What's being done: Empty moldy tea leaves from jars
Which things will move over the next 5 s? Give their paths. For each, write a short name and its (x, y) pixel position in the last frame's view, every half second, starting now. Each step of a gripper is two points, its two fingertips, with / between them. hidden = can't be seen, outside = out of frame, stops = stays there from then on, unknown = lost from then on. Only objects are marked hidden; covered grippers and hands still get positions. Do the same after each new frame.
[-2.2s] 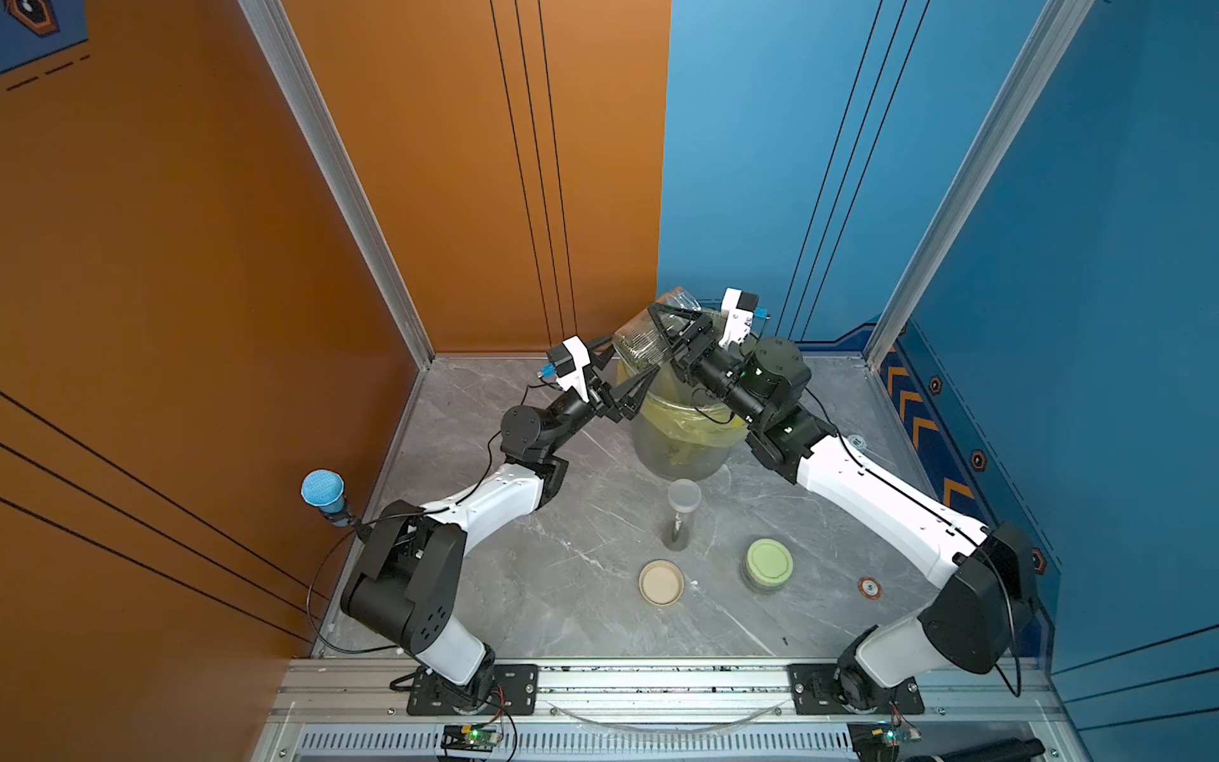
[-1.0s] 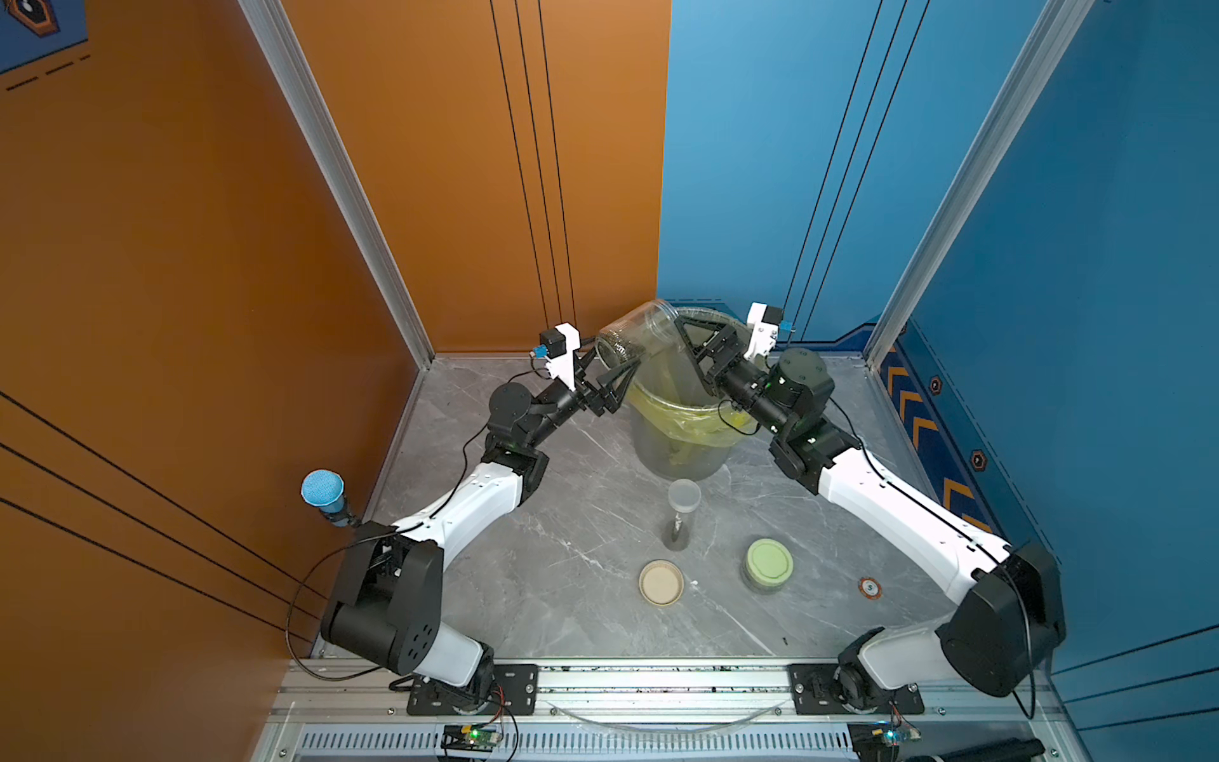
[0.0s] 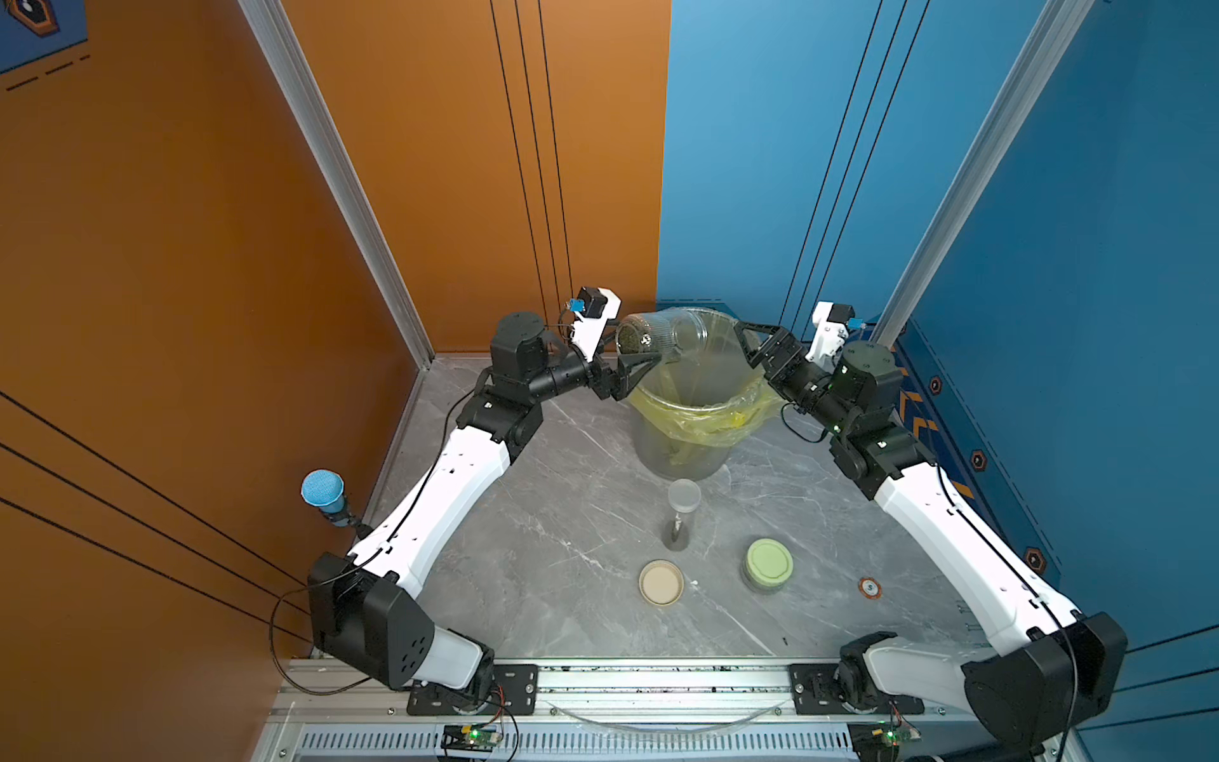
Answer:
wide clear glass jar: (659, 335) (672, 351) (680, 362) (680, 364) (680, 365) (679, 362) (674, 346) (670, 335) stops
robot's left gripper: (630, 326)/(658, 356) (641, 332)/(668, 361) (654, 343)/(681, 373) (650, 341)/(678, 374) (656, 339)/(683, 373) (658, 335)/(685, 370) (643, 323)/(672, 355) (642, 314)/(673, 348) stops
robot's right gripper: (738, 326)/(759, 350) (745, 324)/(766, 348) (744, 333)/(767, 355) (747, 335)/(771, 355) (748, 334)/(773, 354) (746, 337)/(774, 352) (726, 399)/(767, 355) (682, 404)/(709, 347) (670, 369)/(700, 313) (668, 361)/(695, 313) (668, 359)/(694, 312)

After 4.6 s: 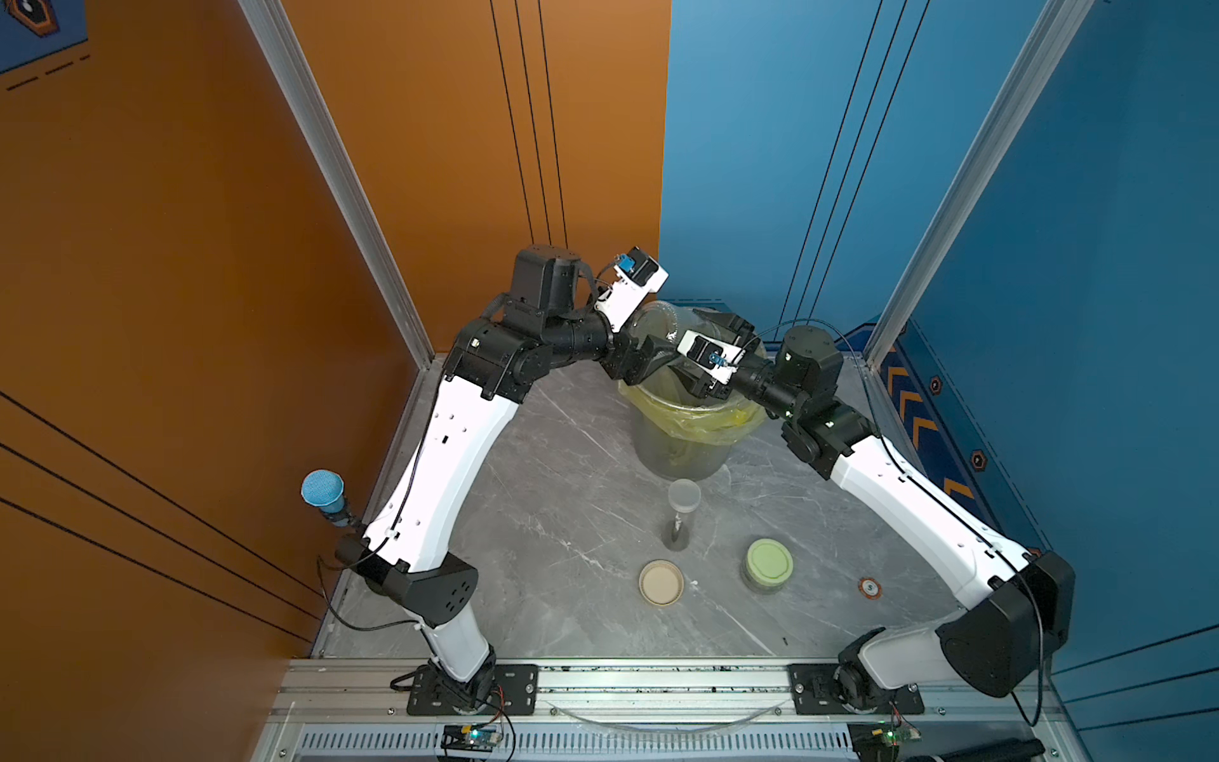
wide clear glass jar: (670, 333) (672, 331) (674, 329) (685, 316) (701, 294) (705, 280) (668, 297) (644, 331) stops
robot's left gripper: (648, 316)/(678, 351) (649, 312)/(680, 347) (643, 305)/(680, 347) (624, 313)/(663, 355) (585, 352)/(630, 389) (577, 353)/(624, 387) (603, 292)/(644, 325) (626, 304)/(665, 335) (632, 304)/(669, 333) (634, 321)/(669, 347) (642, 306)/(670, 331)
robot's right gripper: (669, 359)/(694, 313) (668, 358)/(694, 312) (674, 356)/(701, 311) (677, 355)/(706, 313) (686, 324)/(719, 307) (678, 309)/(711, 294) (655, 337)/(688, 301) (640, 367)/(669, 324) (642, 369)/(672, 326) (644, 365)/(675, 322) (644, 360)/(676, 317)

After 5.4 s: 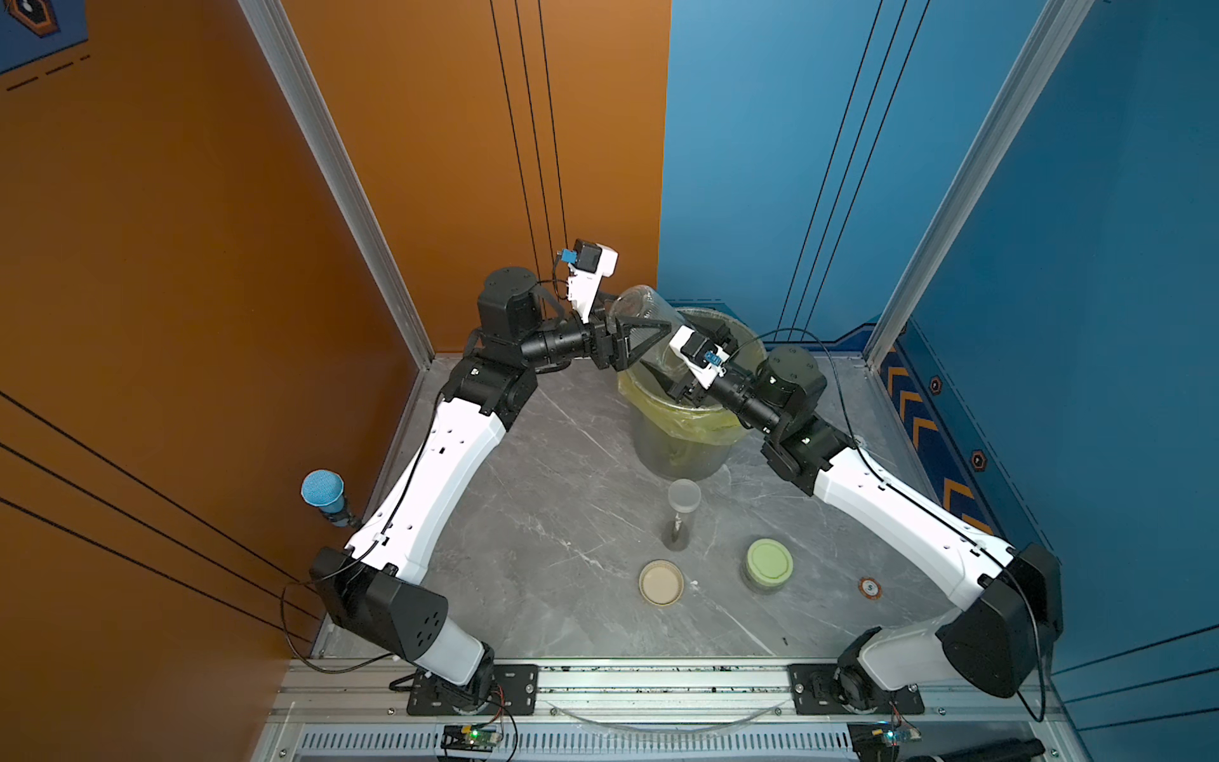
wide clear glass jar: (649, 322) (645, 317) (644, 312) (639, 302) (627, 286) (621, 280) (616, 279) (616, 287) (614, 289) (608, 301) (573, 367)
robot's left gripper: (646, 306)/(670, 327) (643, 301)/(668, 323) (638, 294)/(667, 314) (621, 278)/(653, 296) (603, 258)/(637, 279) (594, 258)/(628, 282) (590, 254)/(623, 279) (596, 270)/(626, 295) (592, 276)/(623, 300) (565, 284)/(603, 309) (485, 345)/(544, 378)
robot's right gripper: (644, 358)/(676, 315) (641, 353)/(673, 310) (640, 350)/(680, 302) (681, 335)/(727, 300) (732, 308)/(727, 322) (690, 294)/(659, 309) (663, 278)/(636, 294) (635, 264)/(614, 280) (634, 257)/(616, 270) (621, 265)/(613, 278) (555, 347)/(575, 344)

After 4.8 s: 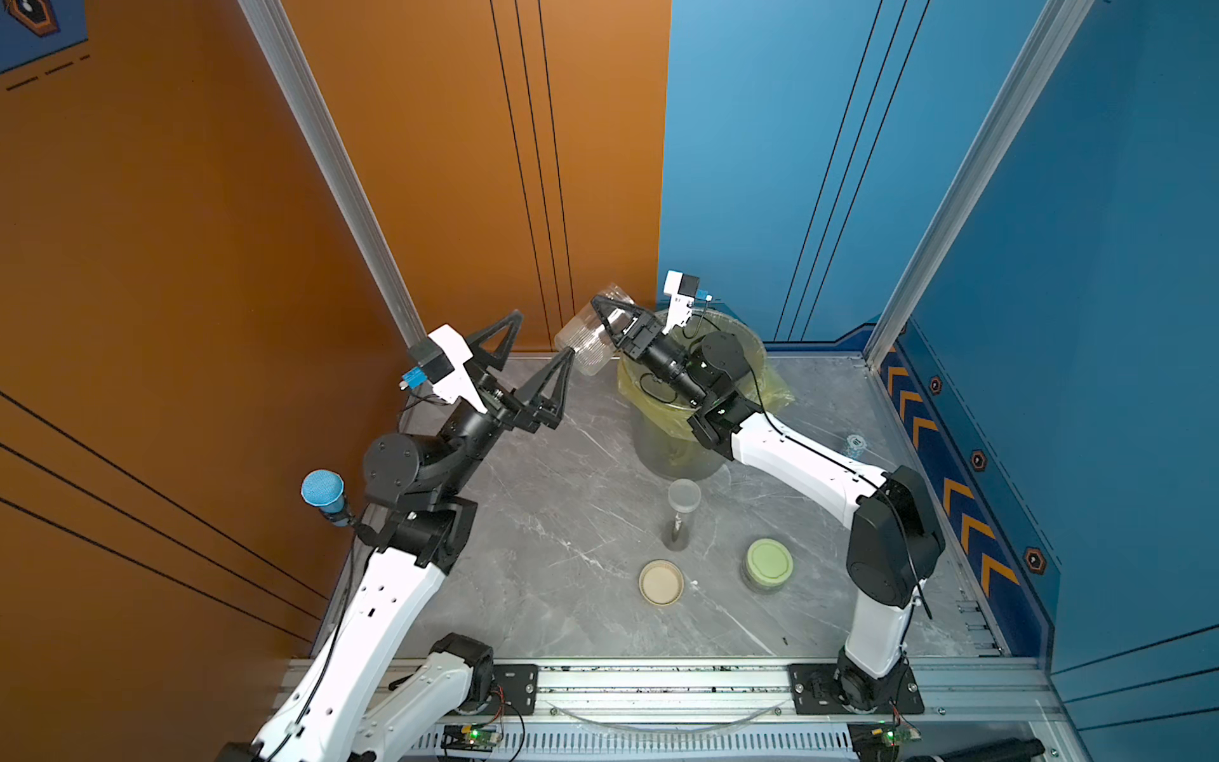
wide clear glass jar: (596, 330) (537, 423) (535, 495) (531, 502) (531, 503) (531, 503) (531, 503) (531, 503) (531, 503) hidden hidden
robot's left gripper: (521, 314)/(571, 349) (452, 384)/(517, 411) (431, 417)/(499, 439) (432, 425)/(500, 446) (432, 425)/(500, 447) (432, 425)/(500, 446) (432, 421)/(500, 442) (443, 397)/(512, 418) (514, 417)/(567, 434) (558, 452)/(608, 476) (558, 468)/(608, 494)
robot's right gripper: (594, 299)/(603, 308) (498, 423)/(528, 399) (506, 487)/(535, 460) (499, 482)/(528, 455) (496, 486)/(526, 459) (497, 493)/(532, 461) (502, 490)/(540, 456) (518, 451)/(563, 416) (637, 465)/(686, 435) (668, 504)/(716, 481) (662, 506)/(707, 489)

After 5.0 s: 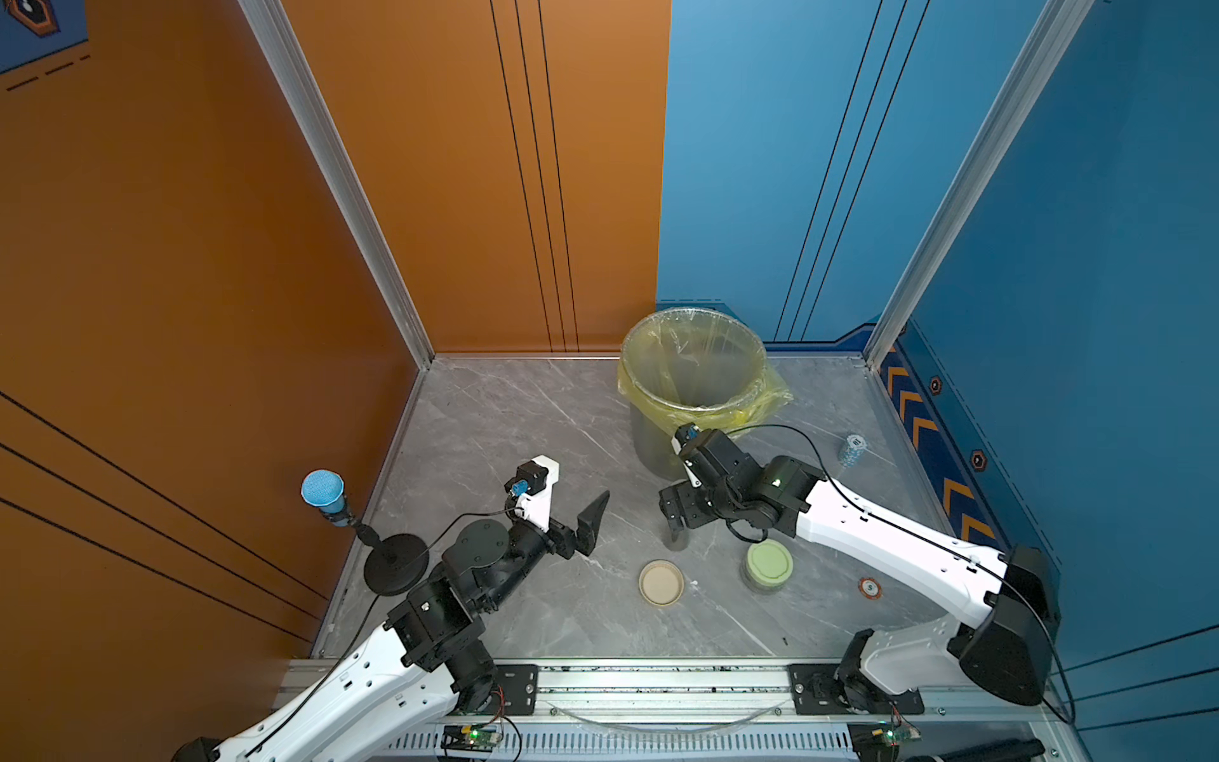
slim clear jar with white lid: (680, 514) (678, 515) (670, 508) (654, 467) (657, 436) (659, 424) (663, 422) (659, 417) (647, 402) (645, 389) (642, 375)
robot's left gripper: (558, 468)/(608, 494) (556, 467)/(606, 493) (560, 468)/(610, 500) (612, 449)/(647, 506) (631, 421)/(664, 474) (621, 409)/(657, 456) (637, 423)/(656, 451) (632, 418)/(652, 445) (606, 397)/(626, 424) (599, 364)/(618, 390) (600, 364)/(618, 390)
robot's right gripper: (662, 506)/(707, 489) (663, 509)/(694, 496) (662, 510)/(687, 498) (655, 456)/(679, 446) (661, 424)/(684, 420) (669, 408)/(690, 408) (670, 408)/(688, 409) (663, 408)/(690, 409) (686, 374)/(707, 386) (687, 346)/(700, 369) (679, 344)/(692, 362)

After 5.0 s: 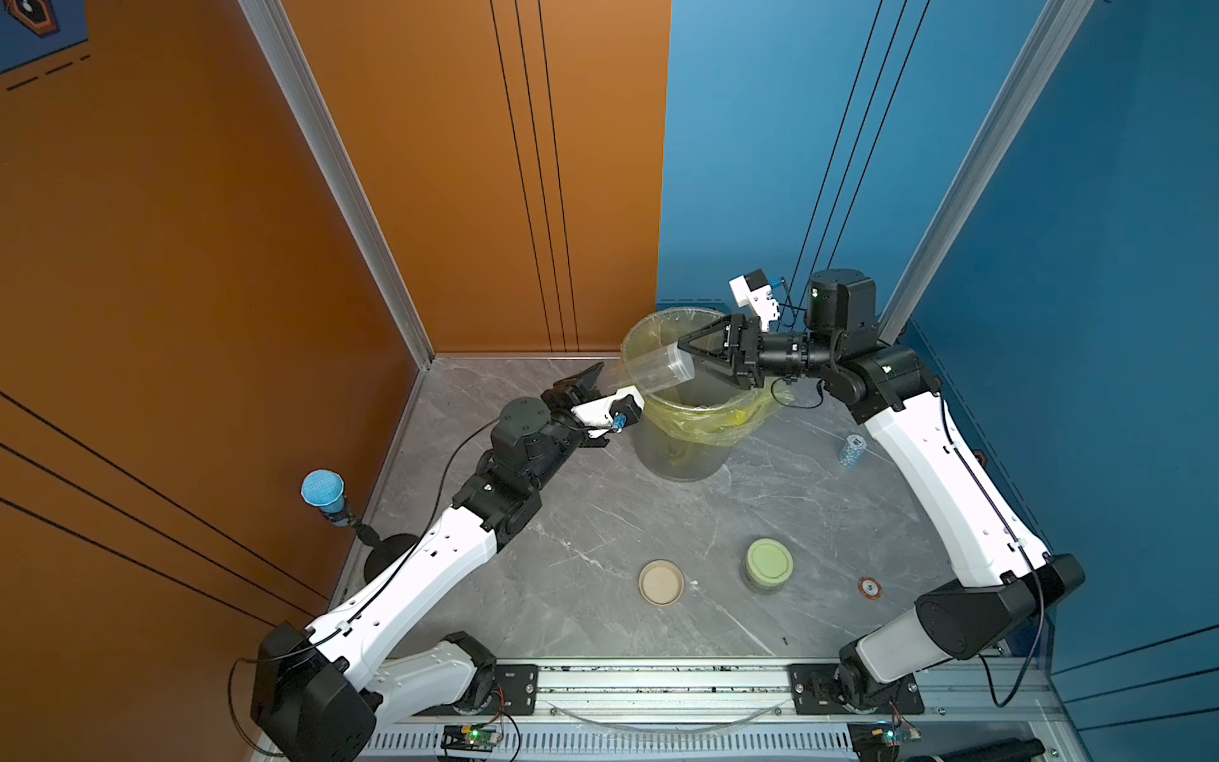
robot's left gripper: (600, 364)/(618, 390) (599, 364)/(617, 390) (599, 365)/(617, 391) (600, 366)/(617, 392) (604, 382)/(621, 411) (618, 412)/(632, 443) (605, 384)/(623, 416) (603, 371)/(623, 400) (604, 358)/(622, 385) stops
robot's right gripper: (679, 344)/(692, 362) (675, 356)/(689, 369) (671, 357)/(686, 368) (673, 359)/(685, 368) (673, 368)/(684, 372) (683, 400)/(688, 384) (691, 409)/(706, 380) (711, 356)/(727, 375) (696, 333)/(708, 356) (685, 347)/(698, 363) (684, 351)/(695, 360)

